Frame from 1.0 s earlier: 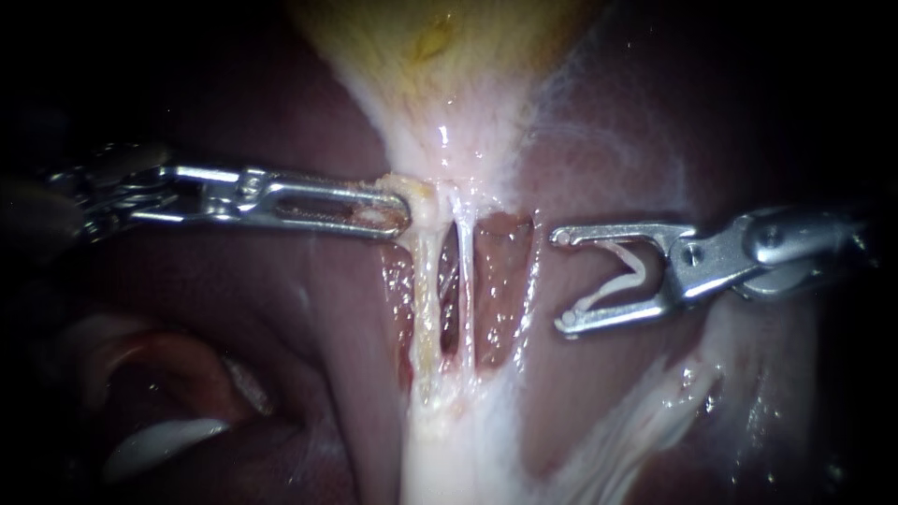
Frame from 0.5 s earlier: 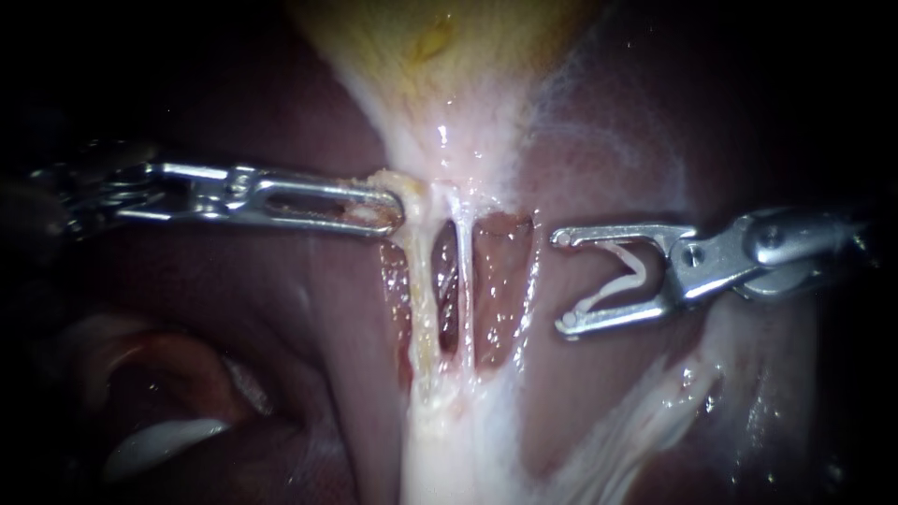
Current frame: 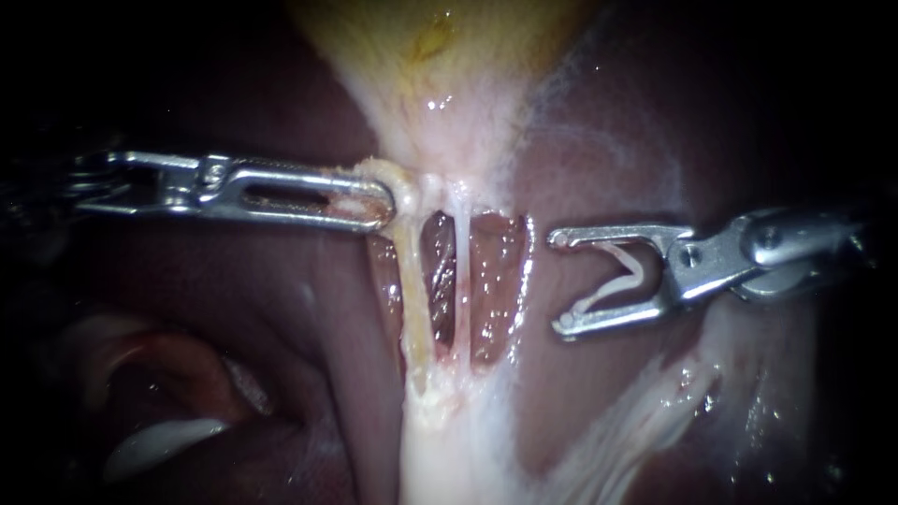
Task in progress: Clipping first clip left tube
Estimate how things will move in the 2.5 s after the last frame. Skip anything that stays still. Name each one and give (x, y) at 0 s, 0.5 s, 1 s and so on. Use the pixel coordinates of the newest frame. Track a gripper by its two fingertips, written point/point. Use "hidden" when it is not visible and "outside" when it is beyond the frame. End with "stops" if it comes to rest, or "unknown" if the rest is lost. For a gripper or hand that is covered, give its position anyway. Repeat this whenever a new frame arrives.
white surgical clip: (610, 275) (560, 297) (507, 304) (467, 321) (423, 345) (409, 354)
right gripper: (549, 237)/(556, 330) (502, 260)/(507, 348) (456, 269)/(452, 353) (422, 286)/(414, 368) (373, 312)/(371, 391) (358, 325)/(355, 399)

